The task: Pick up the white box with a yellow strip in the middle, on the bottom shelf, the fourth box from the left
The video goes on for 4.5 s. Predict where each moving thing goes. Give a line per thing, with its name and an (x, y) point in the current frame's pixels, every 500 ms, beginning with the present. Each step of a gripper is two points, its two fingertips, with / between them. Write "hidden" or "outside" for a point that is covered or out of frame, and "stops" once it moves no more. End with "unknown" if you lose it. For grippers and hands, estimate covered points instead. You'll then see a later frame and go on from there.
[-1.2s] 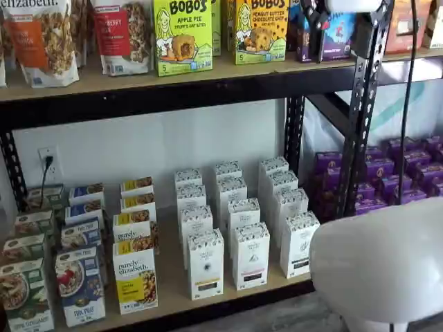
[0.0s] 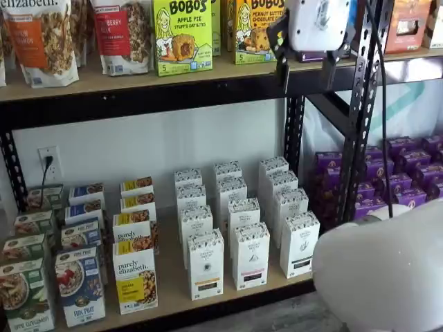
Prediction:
gripper: (283, 86)/(323, 84) (259, 113)/(298, 111) (245, 132)/(282, 129) (234, 148)/(270, 144) (221, 169)/(254, 166) (218, 188)/(249, 183) (208, 201)/(238, 196) (205, 213)/(234, 208) (205, 221)/(233, 216) (205, 226)/(231, 220)

